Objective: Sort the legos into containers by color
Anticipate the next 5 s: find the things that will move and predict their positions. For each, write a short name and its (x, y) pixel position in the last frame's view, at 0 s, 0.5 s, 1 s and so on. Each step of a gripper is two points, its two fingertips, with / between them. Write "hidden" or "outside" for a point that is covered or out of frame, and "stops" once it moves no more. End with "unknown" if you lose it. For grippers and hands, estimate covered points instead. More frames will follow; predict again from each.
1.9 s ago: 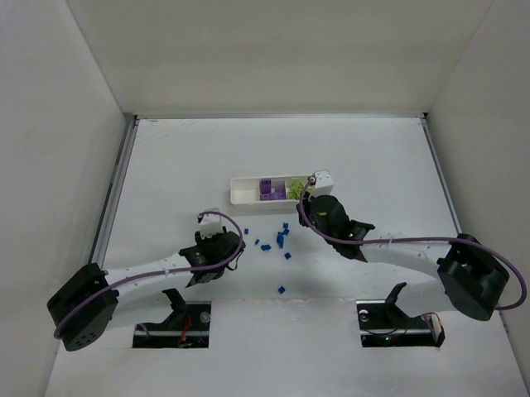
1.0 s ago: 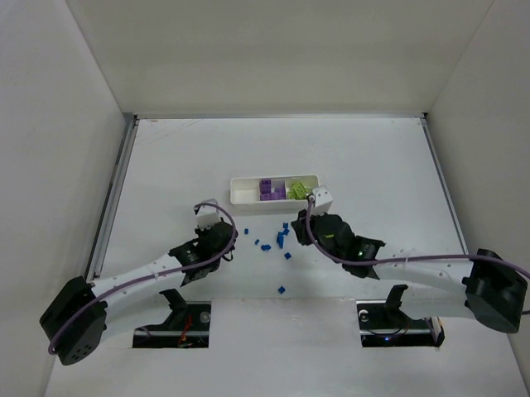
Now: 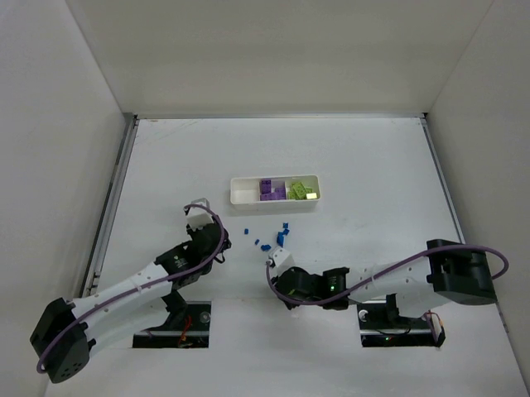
large blue lego: (280, 239) (280, 239) (280, 239) (280, 239) (280, 239) (280, 239) (280, 239) (280, 239) (280, 239) hidden (254, 198)
robot's left gripper: (213, 234)/(224, 231) (214, 243)/(229, 240) (217, 246)/(229, 244) (218, 245)/(227, 244) (220, 243)/(225, 242) (222, 236)/(227, 235) (235, 199)/(240, 198) (241, 183)/(252, 181) (235, 204)/(246, 203) (228, 231)/(239, 230) (221, 236)/(231, 234)
robot's right gripper: (278, 296)/(285, 288) (279, 284)/(281, 281) (279, 246)/(282, 245) (271, 219)/(274, 218) (252, 194)/(255, 193) (243, 189)/(251, 187) (285, 204)/(289, 203) (289, 235)/(298, 233) (270, 243)/(285, 238) (279, 238)/(280, 237) (257, 197)/(258, 196)

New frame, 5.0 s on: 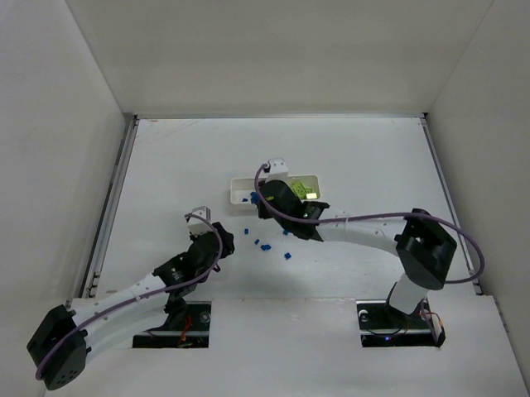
tiny blue lego: (246, 231) (246, 231) (246, 231) hidden hidden hidden hidden hidden (250, 198) hidden hidden
robot's left gripper: (221, 236)/(231, 234) (222, 241)/(232, 239) (233, 235)/(242, 234) (243, 227)/(250, 226) (245, 224)/(253, 223) (247, 224)/(251, 223) (240, 198)/(244, 197) (241, 192)/(249, 191) (232, 193)/(244, 191) (217, 223)/(229, 220) (234, 241)/(243, 240)
robot's right gripper: (258, 201)/(260, 201) (246, 190)/(255, 188) (273, 202)/(276, 202) (283, 246)/(288, 244) (284, 250)/(290, 248) (284, 249)/(291, 247) (286, 259)/(297, 255) (283, 257)/(291, 254) (285, 253)/(289, 252) (249, 197)/(252, 196) (240, 193)/(251, 190)

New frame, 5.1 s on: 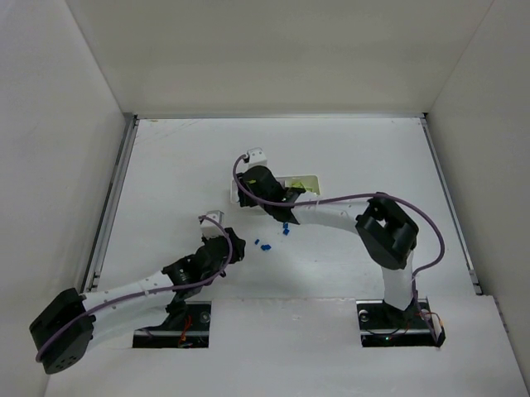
tiny blue lego: (257, 241) (257, 241) hidden hidden (262, 214) (264, 218) (264, 218) (264, 218) (264, 218) (264, 218) hidden
small square blue lego: (287, 232) (287, 232) (287, 232) (287, 232) (287, 232) hidden hidden hidden hidden (249, 196) hidden
robot's left gripper: (234, 241)/(243, 240) (247, 244)/(257, 244) (256, 239)/(260, 239) (245, 209)/(248, 209) (244, 193)/(248, 192) (245, 221)/(251, 220) (240, 228)/(250, 227) (237, 226)/(248, 225) (225, 229)/(236, 226) (243, 227)/(255, 227) (256, 218)/(266, 219)
robot's right gripper: (240, 193)/(251, 190) (267, 204)/(272, 203) (287, 237)/(296, 235) (284, 241)/(296, 238) (284, 240)/(296, 237) (282, 235)/(292, 233) (284, 229)/(289, 228) (283, 224)/(288, 223) (243, 193)/(249, 191) (261, 198)/(269, 196) (287, 223)/(294, 222)

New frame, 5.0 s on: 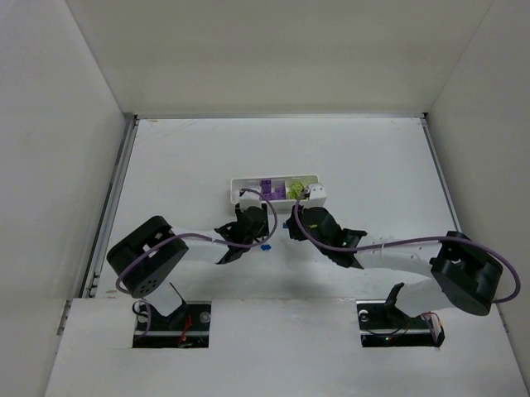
small square blue lego: (286, 225) (286, 225) (286, 225) hidden hidden hidden hidden hidden hidden (245, 195) (245, 195)
tiny blue lego: (267, 246) (267, 246) (267, 246) (267, 246) (267, 246) (267, 246) (267, 246) (267, 246) (267, 246) (270, 244) (284, 234)
robot's left gripper: (255, 219)/(265, 219) (261, 215)/(268, 216) (262, 218)/(266, 218) (241, 196)/(246, 195) (241, 194)/(248, 192) (237, 196)/(249, 194) (239, 234)/(251, 234) (239, 241)/(250, 241) (242, 253)/(253, 253) (258, 250)/(269, 251) (263, 243)/(269, 244)
robot's right gripper: (287, 221)/(293, 220) (287, 225)/(294, 224) (284, 229)/(296, 227) (278, 227)/(289, 224) (283, 228)/(292, 226) (282, 226)/(289, 225) (284, 225)/(288, 224) (260, 205)/(264, 204) (243, 197)/(254, 194) (262, 209)/(273, 206) (271, 213)/(282, 210)

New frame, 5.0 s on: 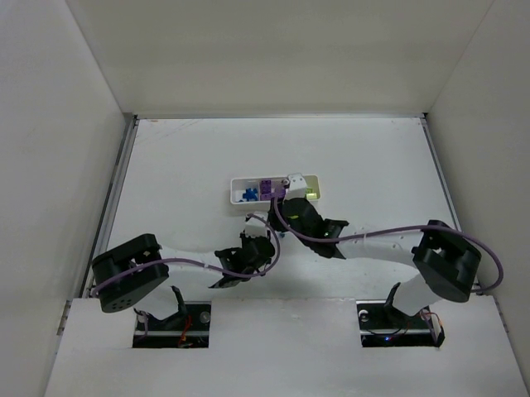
tiny blue lego: (282, 235) (369, 182) hidden hidden hidden hidden hidden hidden hidden hidden hidden
tiny blue lego: hidden hidden (291, 213) hidden hidden hidden hidden hidden hidden (252, 192) (252, 192)
robot's left gripper: (263, 243)/(269, 244) (262, 239)/(269, 240) (272, 229)/(280, 230) (290, 212)/(299, 213) (291, 211)/(297, 212) (287, 218)/(291, 218) (251, 182)/(255, 182) (237, 189)/(252, 186) (240, 198)/(255, 196) stops
robot's right gripper: (268, 213)/(280, 210) (287, 210)/(297, 209) (352, 180)/(361, 185) (353, 187)/(363, 192) (349, 186)/(359, 191) (349, 186)/(358, 191) (354, 187)/(363, 192) (374, 184)/(383, 190) (375, 172)/(383, 177) (377, 175)/(383, 178) (379, 177)/(380, 177)

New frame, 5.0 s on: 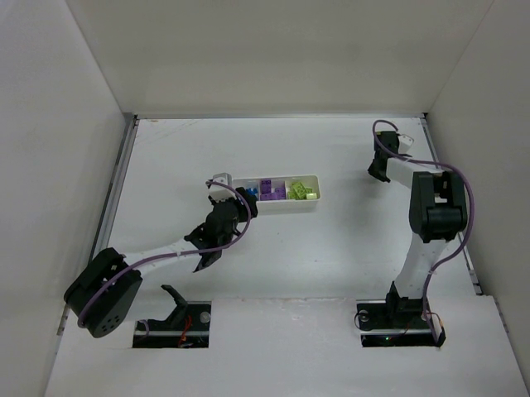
robot's left gripper: (239, 198)/(254, 196) (239, 198)/(254, 196) (240, 199)/(254, 197) (241, 200)/(256, 198) (242, 200)/(256, 198) (242, 199)/(256, 198) (217, 189)/(232, 185) (180, 205)/(200, 187) (182, 209)/(202, 190) (186, 210)/(207, 192) (193, 209)/(216, 192)
robot's right gripper: (379, 175)/(381, 176) (381, 176)/(383, 177) (375, 170)/(384, 175) (376, 174)/(381, 176) (376, 173)/(381, 176) (378, 175)/(380, 176) (337, 162)/(341, 163) (254, 185)/(257, 185) (246, 185)/(257, 186) (350, 182)/(355, 183) (364, 209)/(375, 218)

